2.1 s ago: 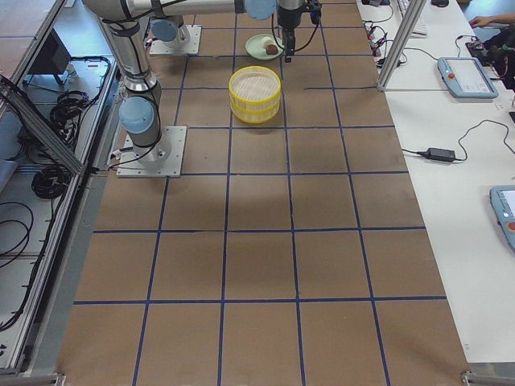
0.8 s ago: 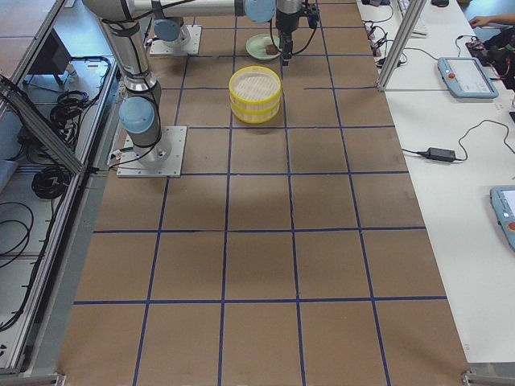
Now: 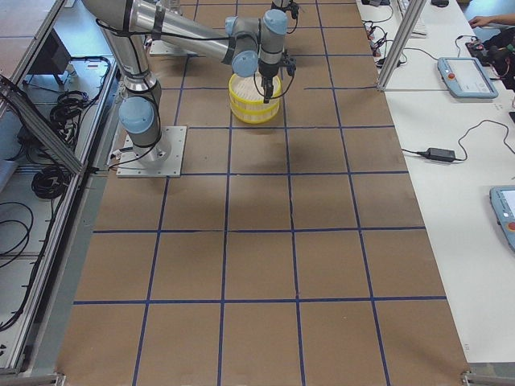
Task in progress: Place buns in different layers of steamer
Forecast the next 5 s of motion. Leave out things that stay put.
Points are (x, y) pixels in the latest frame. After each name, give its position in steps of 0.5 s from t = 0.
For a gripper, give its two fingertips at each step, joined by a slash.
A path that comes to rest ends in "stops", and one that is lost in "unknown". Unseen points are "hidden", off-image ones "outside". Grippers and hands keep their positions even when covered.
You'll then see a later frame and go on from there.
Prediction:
yellow steamer layer with white liner: (255, 89) (255, 89) (258, 94) (262, 103) (267, 112) (268, 118) (267, 123) (267, 117) (267, 108) (266, 101) (265, 95)
robot's left gripper: (269, 27)/(271, 39) (267, 31)/(270, 40) (269, 38)/(269, 39) (278, 22)/(278, 23) (275, 26)/(275, 27) (275, 70)/(276, 71) (270, 75)/(277, 81) (280, 46)/(284, 57) (276, 33)/(278, 44) (271, 36)/(273, 47) (269, 39)/(271, 50)
robot's right gripper: (263, 90)/(265, 105) (261, 101)/(262, 109) (261, 104)/(261, 106) (265, 101)/(265, 102) (270, 125)/(271, 127) (268, 142)/(268, 144) (267, 142)/(267, 144) (269, 137)/(269, 138) (269, 131)/(269, 133) (270, 109)/(270, 111) (269, 100)/(270, 102)

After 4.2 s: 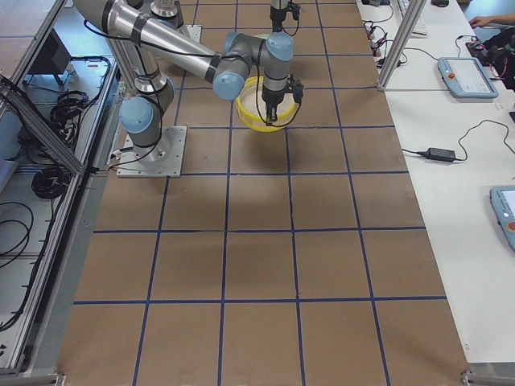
yellow steamer layer with white liner: (267, 105) (266, 99) (265, 93) (263, 87) stops
robot's left gripper: (273, 34)/(275, 45) (270, 38)/(272, 48) (268, 40)/(270, 50) (267, 44)/(268, 47) (275, 38)/(275, 38) (276, 32)/(277, 33) (276, 31)/(276, 32) (276, 38)/(276, 38) (272, 49)/(272, 50) (267, 65)/(272, 67) (273, 47)/(280, 56)
robot's right gripper: (269, 123)/(269, 125) (270, 103)/(270, 105) (269, 101)/(269, 102) (268, 103)/(268, 104) (268, 102)/(268, 104) (266, 103)/(267, 105) (265, 103)/(266, 104) (265, 101)/(267, 106) (277, 84)/(281, 99) (283, 57)/(285, 73) (283, 53)/(283, 69)

